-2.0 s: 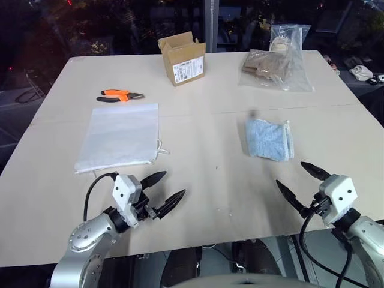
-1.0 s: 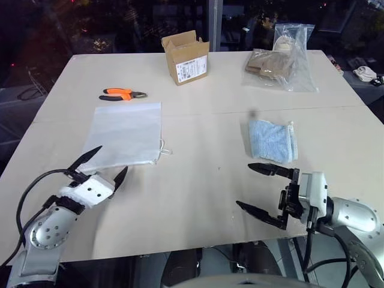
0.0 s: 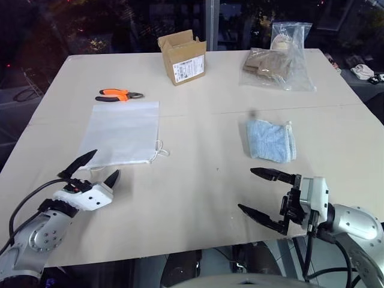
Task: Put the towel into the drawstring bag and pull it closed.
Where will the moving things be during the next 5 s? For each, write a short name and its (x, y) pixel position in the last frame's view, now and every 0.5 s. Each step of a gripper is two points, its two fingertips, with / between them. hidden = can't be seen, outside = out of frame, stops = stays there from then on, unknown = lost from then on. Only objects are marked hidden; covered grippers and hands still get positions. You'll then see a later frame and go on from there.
white drawstring bag: (120, 134) (120, 134) (122, 128) (171, 132) (198, 126) (207, 122) (221, 124) (225, 117) (229, 107) (230, 101) (217, 104)
light blue towel: (270, 140) (270, 140) (270, 140) (270, 140) (267, 140) (266, 148) (242, 152) (234, 142) (232, 132) (230, 124) (225, 121)
left gripper: (97, 149)/(119, 169) (97, 139)/(120, 159) (114, 140)/(116, 146) (173, 136)/(175, 137) (205, 128)/(206, 130) (214, 124)/(215, 126) (226, 130)/(227, 132) (229, 132)/(229, 134) (223, 132)/(224, 134) (222, 133)/(222, 135) (242, 127)/(242, 129)
right gripper: (238, 204)/(250, 169) (238, 203)/(252, 169) (239, 189)/(255, 160) (269, 140)/(293, 130) (259, 138)/(277, 136) (264, 148)/(268, 146) (241, 151)/(244, 148) (233, 142)/(236, 140) (230, 134)/(233, 132) (228, 128)/(231, 125) (220, 124)/(223, 122)

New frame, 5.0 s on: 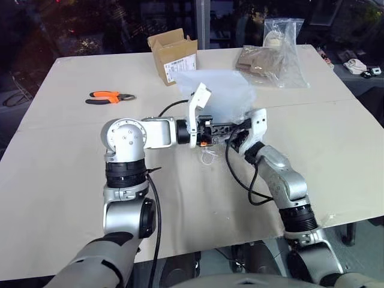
white drawstring bag: (217, 104) (221, 100) (213, 123) (205, 121) (213, 89) (215, 94) (211, 107) (209, 114) stops
light blue towel: (225, 121) (226, 122) (217, 139) (208, 133) (210, 112) (214, 117) (213, 127) (212, 133) stops
left gripper: (242, 127)/(242, 129) (238, 139)/(238, 140) (227, 142)/(227, 144) (223, 143)/(223, 145) (221, 140)/(221, 142) (224, 138)/(224, 140) (219, 127)/(220, 129) (217, 120)/(217, 122) (215, 119)/(215, 121) (216, 116)/(216, 118) (199, 110)/(200, 112)
right gripper: (220, 124)/(223, 122) (223, 125)/(226, 123) (216, 145)/(220, 143) (210, 137)/(213, 135) (217, 116)/(220, 114) (219, 122)/(226, 119) (216, 138)/(227, 133) (218, 150)/(232, 142) (226, 144)/(244, 134) (238, 133)/(246, 128) (242, 128)/(244, 127)

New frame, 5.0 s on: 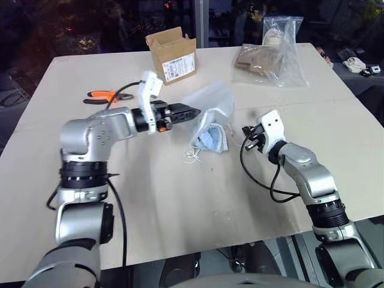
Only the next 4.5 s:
white drawstring bag: (208, 113) (209, 112) (209, 112) (216, 113) (202, 84) (211, 75) (216, 81) (229, 90) (229, 90) (226, 79)
light blue towel: (211, 133) (214, 133) (214, 133) (209, 122) (182, 62) (195, 62) (204, 70) (224, 86) (224, 103) (224, 88)
left gripper: (199, 110)/(200, 112) (188, 140)/(199, 149) (199, 148)/(200, 150) (176, 113)/(178, 115) (139, 33)/(142, 36) (142, 42)/(145, 45) (147, 48)/(150, 50) (157, 43)/(160, 46) (130, 40)/(133, 43) (82, 31)/(86, 35)
right gripper: (242, 128)/(244, 127) (244, 125)/(247, 124) (245, 127)/(247, 125) (251, 105)/(253, 103) (313, 13)/(317, 10) (319, 24)/(323, 21) (326, 38)/(330, 35) (329, 33)/(333, 30) (343, 55)/(347, 52) outside

